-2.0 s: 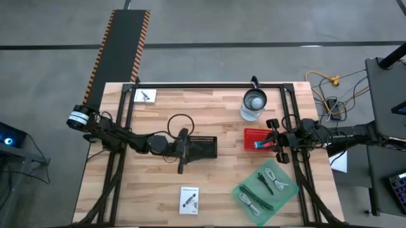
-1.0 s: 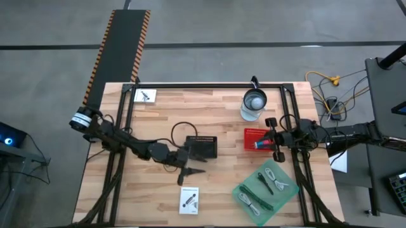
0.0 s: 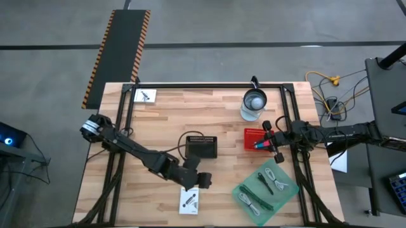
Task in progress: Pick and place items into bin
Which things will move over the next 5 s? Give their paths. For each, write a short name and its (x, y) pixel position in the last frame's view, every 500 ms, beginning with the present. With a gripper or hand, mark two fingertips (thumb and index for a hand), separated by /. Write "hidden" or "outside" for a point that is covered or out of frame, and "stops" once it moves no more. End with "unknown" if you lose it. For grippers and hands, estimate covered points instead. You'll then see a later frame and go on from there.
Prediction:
white product box: (189, 201) (189, 201) (189, 201) (189, 201) (189, 201) (189, 201) (187, 200) (176, 201) (171, 201) stops
robot's left gripper: (205, 182)/(211, 183) (202, 197)/(209, 196) (202, 200)/(209, 200) (199, 206)/(206, 205) (195, 203)/(202, 203) (194, 204)/(201, 204) (193, 203)/(200, 203) (181, 204)/(187, 204) (175, 205)/(180, 205) (179, 204)/(184, 205) (179, 209)/(184, 209)

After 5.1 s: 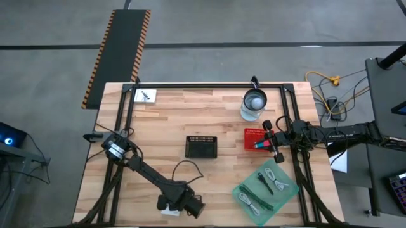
white product box: (172, 203) (172, 203) (173, 202) (178, 199) (189, 195) (201, 193) (208, 194) (212, 193) (215, 186) (218, 177) (221, 174)
robot's left gripper: (178, 209)/(183, 209) (179, 207)/(184, 208) (181, 206)/(181, 207) (185, 205)/(185, 205) (193, 205)/(193, 205) (204, 204)/(204, 204) (209, 207)/(209, 207) (210, 205)/(210, 205) (211, 198)/(211, 198) (214, 189)/(214, 189) (215, 187)/(215, 187)
robot's right gripper: (254, 148)/(253, 146) (254, 148)/(253, 146) (254, 148)/(253, 146) (254, 149)/(253, 146) (254, 149)/(253, 146) (254, 149)/(253, 146) (254, 148)/(253, 145) (258, 156)/(256, 152) (257, 164)/(253, 156) (255, 170)/(250, 162) (247, 174)/(242, 167)

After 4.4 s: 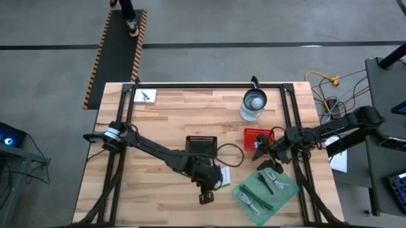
white product box: (218, 178) (221, 175) (223, 171) (226, 168) (229, 168) (229, 168) (229, 168) (227, 167) (221, 165) (215, 159) (205, 147)
hand on the right: outside outside outside (88, 60)/(92, 61) (63, 118)/(68, 117) outside outside outside outside outside outside
robot's left gripper: (214, 189)/(214, 189) (215, 187)/(215, 187) (217, 184)/(217, 184) (225, 178)/(225, 178) (227, 177)/(227, 177) (227, 177)/(227, 177) (222, 172)/(222, 178) (212, 156)/(211, 163) (190, 146)/(190, 153) (184, 143)/(184, 150) (182, 143)/(181, 150)
robot's right gripper: (256, 170)/(252, 162) (249, 173)/(244, 166) (242, 175)/(237, 168) (241, 175)/(236, 168) (237, 170)/(234, 165) (236, 168)/(235, 167) (235, 167)/(235, 166) (235, 168)/(235, 167) (233, 164)/(233, 163) (215, 156)/(215, 155) (207, 142)/(208, 141)

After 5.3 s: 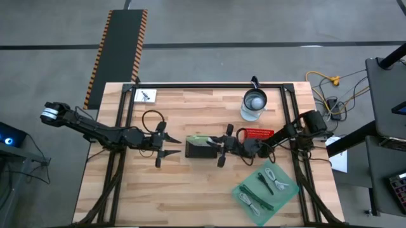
white product box: (200, 141) (199, 141) (198, 142) (199, 144) (201, 147) stops
robot's left gripper: (181, 143)/(181, 150) (182, 142)/(181, 149) (181, 142)/(181, 149) (181, 142)/(181, 149) (181, 143)/(181, 150) (181, 143)/(181, 150) (181, 143)/(181, 150) (181, 143)/(181, 150) (181, 121)/(183, 127) (174, 104)/(177, 109) (168, 99)/(171, 104)
robot's right gripper: (206, 140)/(207, 139) (202, 140)/(203, 139) (202, 142)/(203, 140) (202, 143)/(203, 139) (201, 142)/(202, 136) (211, 145)/(211, 143) (211, 149)/(212, 148) stops

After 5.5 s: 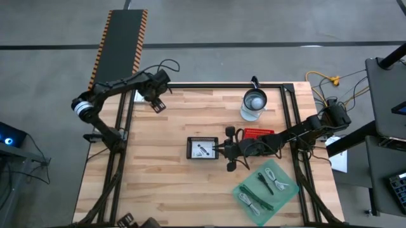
white product box: (145, 96) (145, 96) (145, 96) (145, 96) (146, 96) (146, 97) (151, 100) (155, 103) (159, 107) (167, 118) (174, 132)
robot's left gripper: (152, 98)/(155, 103) (146, 98)/(149, 102) (142, 102)/(145, 106) (141, 99)/(143, 104) (146, 100)/(147, 104) (146, 104)/(146, 105) (151, 105)/(151, 105) (153, 109)/(153, 109) (159, 110)/(159, 110) (169, 123)/(169, 123) (171, 138)/(171, 139)

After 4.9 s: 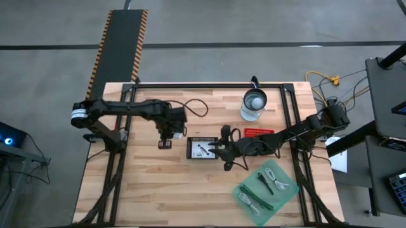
white product box: (173, 130) (177, 137) (183, 141) (187, 143) (188, 144) (189, 144) (191, 143) (196, 145) (201, 148) stops
robot's left gripper: (171, 136)/(171, 136) (175, 144)/(175, 144) (179, 149)/(179, 149) (184, 151)/(184, 151) (185, 151)/(185, 151) (186, 151)/(186, 151) (184, 147)/(182, 153) (180, 142)/(178, 149) stops
robot's right gripper: (208, 149)/(208, 145) (199, 155)/(196, 146) (193, 151)/(190, 144) (193, 145)/(190, 137) (192, 144)/(191, 140) (193, 143)/(193, 142) (197, 142)/(196, 142) (203, 151)/(203, 150) (205, 145)/(205, 145) stops

